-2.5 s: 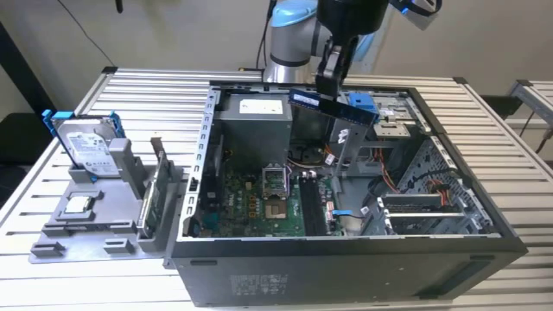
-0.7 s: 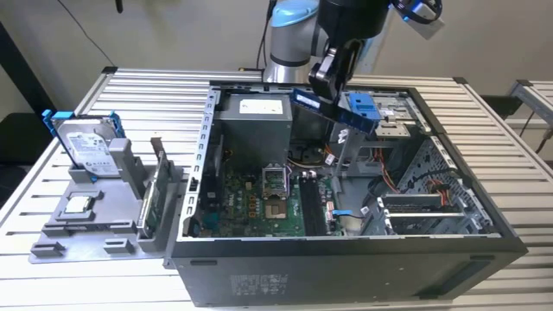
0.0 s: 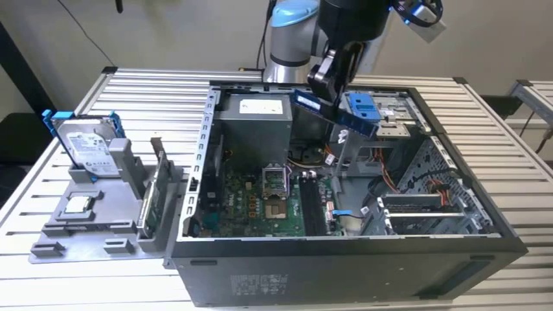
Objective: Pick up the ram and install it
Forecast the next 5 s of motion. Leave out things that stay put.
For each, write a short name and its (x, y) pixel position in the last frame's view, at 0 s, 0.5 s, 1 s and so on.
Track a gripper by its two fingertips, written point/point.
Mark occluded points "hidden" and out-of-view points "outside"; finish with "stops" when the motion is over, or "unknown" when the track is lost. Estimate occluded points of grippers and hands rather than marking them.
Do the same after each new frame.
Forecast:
black RAM stick: (335, 113) (335, 115) (335, 116) (335, 117) (336, 118) (336, 120) (336, 123) (337, 125) (337, 127) stops
gripper: (329, 113)/(327, 114) (329, 114)/(328, 115) (329, 115)/(328, 116) (329, 116)/(328, 117) (329, 117)/(328, 118) (330, 119)/(328, 120) (331, 121)/(329, 122) (331, 124)/(329, 125) (332, 126)/(330, 127) stops

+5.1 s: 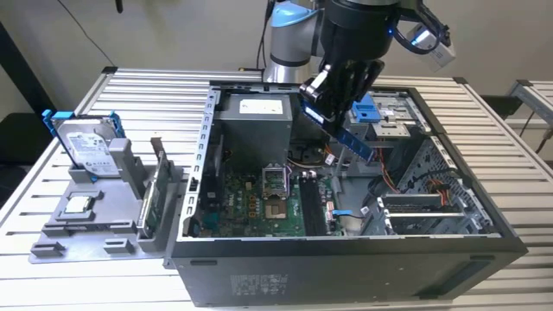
black RAM stick: (338, 131) (338, 133) (338, 135) (338, 137) (339, 139) (339, 142) (339, 144) (339, 147) (340, 149) stops
gripper: (333, 129)/(331, 130) (333, 130)/(331, 131) (333, 132)/(331, 133) (333, 133)/(331, 134) (334, 135)/(332, 136) (334, 138)/(332, 139) (335, 140)/(333, 141) (335, 142)/(333, 143) stops

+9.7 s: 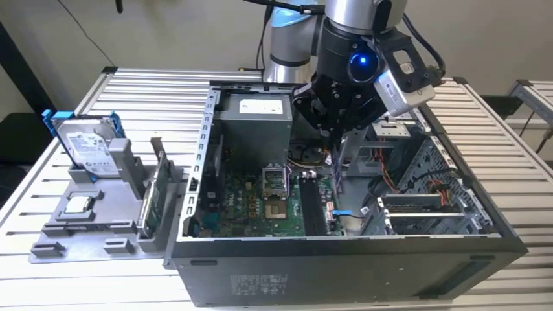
black RAM stick: (334, 155) (334, 155) (334, 156) (334, 157) (334, 159) (332, 160) (331, 161) (330, 163) (329, 164) stops
gripper: (333, 146)/(331, 146) (333, 146)/(331, 146) (333, 147)/(330, 147) (333, 149)/(330, 149) (332, 150)/(329, 150) (331, 152)/(329, 152) (331, 152)/(328, 152) (329, 153)/(326, 153) (327, 154)/(325, 154) stops

